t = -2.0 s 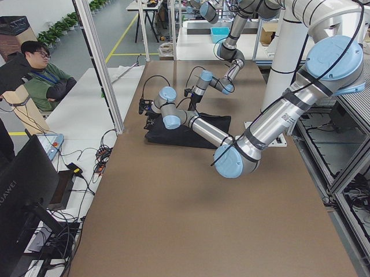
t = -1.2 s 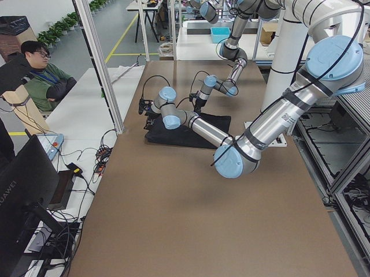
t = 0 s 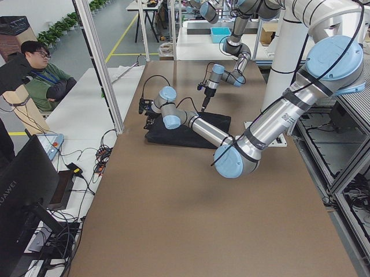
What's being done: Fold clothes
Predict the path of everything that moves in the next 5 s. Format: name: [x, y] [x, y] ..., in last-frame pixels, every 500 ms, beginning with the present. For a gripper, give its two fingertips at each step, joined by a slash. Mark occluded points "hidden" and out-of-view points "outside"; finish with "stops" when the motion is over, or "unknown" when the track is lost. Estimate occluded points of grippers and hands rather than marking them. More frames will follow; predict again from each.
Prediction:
left gripper: [145, 129]/[149, 130] [143, 129]/[147, 131] [142, 130]/[146, 131] [142, 131]/[146, 132] [142, 132]/[146, 133] [145, 132]/[150, 133] [160, 130]/[164, 131] [177, 130]/[182, 131] [201, 134]/[205, 135] [216, 139]/[220, 139] [222, 144]/[226, 145]
right gripper: [201, 111]/[203, 112] [210, 114]/[213, 115] [216, 117]/[219, 117] [216, 119]/[219, 120] [217, 122]/[219, 122] [216, 122]/[218, 123] [214, 116]/[216, 117] [212, 113]/[214, 113] stops

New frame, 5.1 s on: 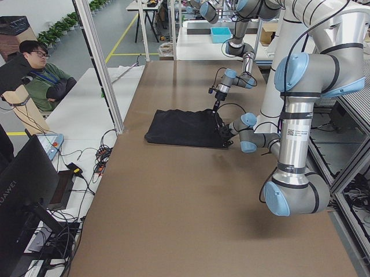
black cloth garment: [186, 129] [186, 129] [186, 129] [186, 128] [186, 128] [190, 128] [194, 128] [189, 129] [187, 129] stops
left gripper: [223, 145]/[227, 147] [224, 147]/[228, 148] [226, 149]/[229, 150] [227, 146]/[229, 148] [227, 138]/[228, 139] [229, 129]/[231, 130] [231, 121]/[233, 122] [218, 123]/[220, 124] [207, 124]/[209, 125] [196, 125]/[198, 126] [186, 126]/[187, 127]
right gripper: [212, 113]/[214, 113] [212, 113]/[214, 113] [212, 113]/[214, 113] [212, 113]/[214, 113] [213, 113]/[214, 113] [220, 108]/[222, 109] [227, 104]/[229, 105] [212, 101]/[214, 102] [203, 103]/[204, 104] [194, 106]/[196, 106] [186, 108]/[188, 108]

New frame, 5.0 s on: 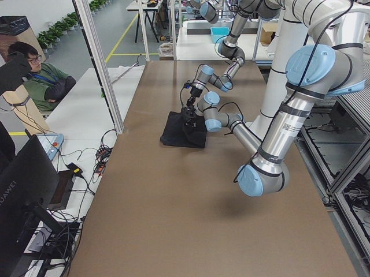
left gripper: [186, 126]/[187, 127] [182, 127]/[184, 128] [179, 128]/[181, 128] [176, 130]/[177, 130] [172, 133]/[174, 133] [170, 135]/[173, 136] [169, 138]/[172, 139] [164, 145]/[168, 146] [153, 157]/[157, 158] [145, 173]/[148, 174] [146, 202]/[150, 204]
right gripper: [186, 108]/[188, 109] [183, 107]/[184, 108] [179, 106]/[181, 107] [177, 107]/[179, 107] [176, 109]/[178, 110] [173, 111]/[175, 111] [170, 112]/[172, 113] [168, 106]/[170, 107] [168, 86]/[170, 86] [168, 68]/[171, 68] [172, 62]/[175, 62]

